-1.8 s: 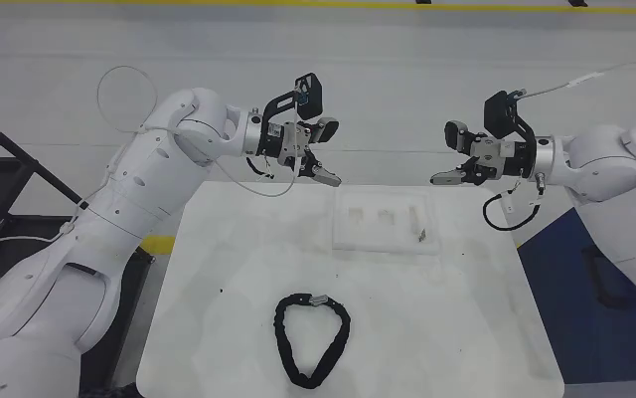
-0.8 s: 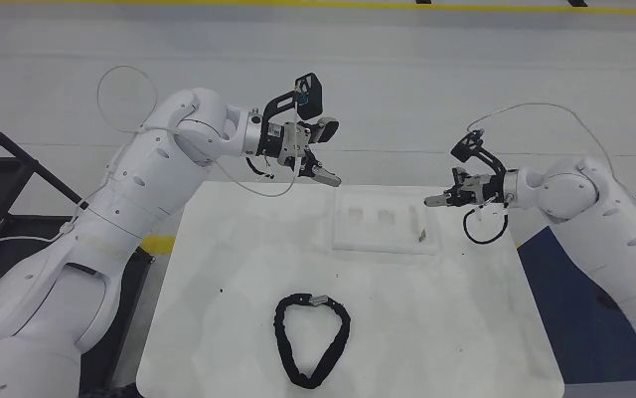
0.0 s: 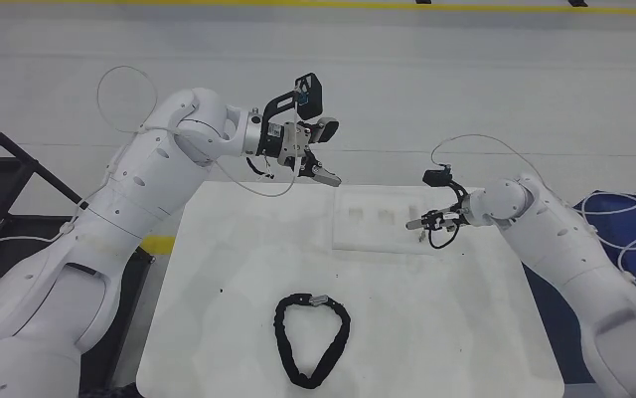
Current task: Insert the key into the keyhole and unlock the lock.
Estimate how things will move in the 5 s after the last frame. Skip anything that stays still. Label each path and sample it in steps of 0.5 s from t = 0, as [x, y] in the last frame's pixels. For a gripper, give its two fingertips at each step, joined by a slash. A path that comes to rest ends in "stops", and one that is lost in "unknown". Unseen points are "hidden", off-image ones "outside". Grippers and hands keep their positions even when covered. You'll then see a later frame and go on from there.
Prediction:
small silver key: [422, 236] [422, 236] [422, 236] [422, 236] [422, 236] [423, 234] [422, 224] [410, 205] [414, 190] [424, 185] [423, 186]
robot's right gripper: [405, 226]/[441, 222] [398, 231]/[436, 228] [396, 233]/[434, 227] [396, 239]/[428, 234] [409, 239]/[423, 237] [418, 238]/[419, 237] [420, 227]/[421, 227] [405, 205]/[406, 205] [412, 187]/[412, 187] [425, 187]/[426, 187] [425, 187]/[426, 187]

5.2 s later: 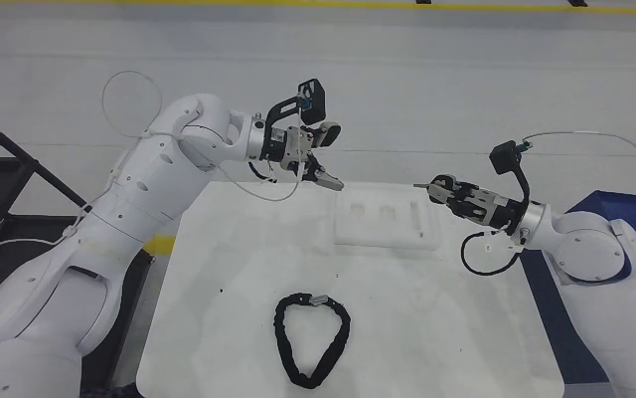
robot's left gripper: [337, 133]/[341, 191] [334, 198]/[333, 249] [336, 228]/[332, 279] [334, 241]/[326, 294] [335, 236]/[329, 288] [318, 244]/[312, 299] [319, 276]/[303, 330] [320, 272]/[304, 325] [316, 264]/[308, 321] [316, 272]/[311, 329] [317, 277]/[313, 326]

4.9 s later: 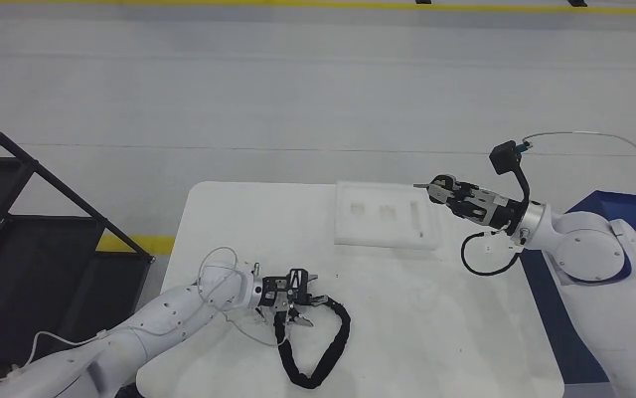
small silver key: [423, 186] [423, 186] [423, 186] [410, 206] [397, 229] [395, 236] [393, 238] [393, 240] [391, 237] [391, 233] [390, 230]
black chain lock: [312, 337] [313, 335] [315, 323] [328, 296] [344, 275] [347, 262] [354, 264] [365, 258] [370, 256] [369, 250] [366, 250]
robot's left gripper: [315, 274]/[311, 328] [321, 290]/[320, 309] [329, 284]/[329, 286] [339, 267]/[339, 269] [356, 248]/[356, 250] [359, 241]/[359, 243] [364, 240]/[364, 242] [380, 238]/[380, 240] [380, 235]/[381, 237] [379, 231]/[380, 233] [380, 229]/[380, 231]
robot's right gripper: [425, 187]/[426, 187] [425, 187]/[426, 187] [425, 187]/[426, 187] [410, 213]/[410, 213] [397, 230]/[397, 229] [397, 236]/[397, 235] [393, 238]/[394, 237] [393, 241]/[393, 240] [388, 239]/[388, 239] [388, 232]/[389, 231] [386, 231]/[386, 230]

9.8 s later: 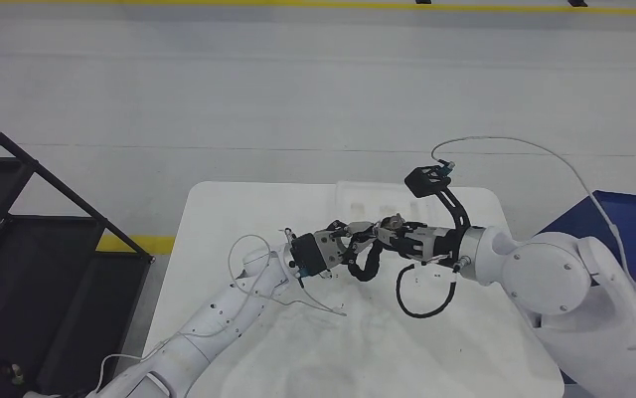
small silver key: [384, 229] [383, 229] [383, 230] [384, 231] [381, 257] [377, 301] [376, 309] stops
black chain lock: [364, 254] [364, 254] [364, 255] [364, 255] [359, 251] [352, 244] [338, 247] [322, 252] [313, 253] stops
robot's left gripper: [375, 227]/[376, 229] [375, 228]/[376, 230] [377, 229]/[378, 231] [378, 230]/[379, 232] [378, 230]/[379, 232] [366, 220]/[367, 222] [346, 220]/[347, 222] [326, 221]/[326, 223] [321, 226]/[322, 228] stops
robot's right gripper: [374, 232]/[375, 232] [377, 232]/[377, 232] [377, 234]/[378, 233] [377, 236]/[378, 236] [371, 239]/[384, 233] [383, 225]/[384, 225] [395, 244]/[395, 244] [392, 274]/[392, 274] [392, 278]/[392, 278] [394, 298]/[395, 298] [377, 312]/[382, 301]

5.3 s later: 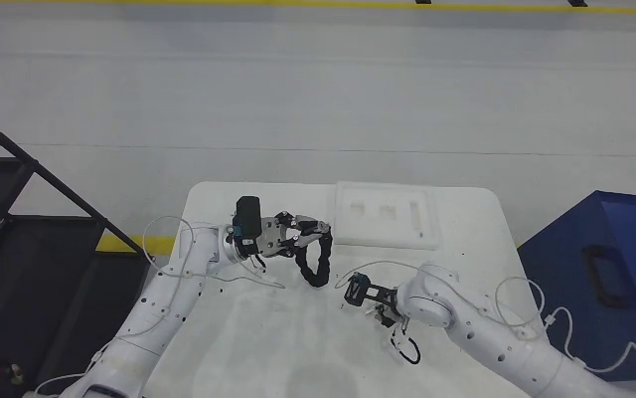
small silver key: [377, 307] [377, 307] [374, 299] [370, 296] [367, 291] [372, 277] [365, 282] [365, 274] [364, 271] [364, 267] [367, 266]
black chain lock: [313, 255] [313, 254] [313, 254] [313, 254] [313, 254] [321, 254] [334, 256] [340, 260] [341, 263] stops
robot's left gripper: [321, 226]/[322, 228] [321, 226]/[322, 228] [321, 226]/[322, 228] [321, 226]/[322, 228] [321, 226]/[322, 228] [334, 228]/[334, 230] [350, 231]/[350, 233] [360, 246]/[360, 248] stops
robot's right gripper: [376, 323]/[384, 300] [375, 314]/[381, 298] [373, 300]/[373, 300] [371, 296]/[371, 296] [367, 296]/[368, 296] [374, 278]/[374, 278] [366, 285]/[367, 285] [364, 276]/[364, 276] [364, 278]/[364, 277] [366, 268]/[366, 268] [369, 261]/[369, 261]

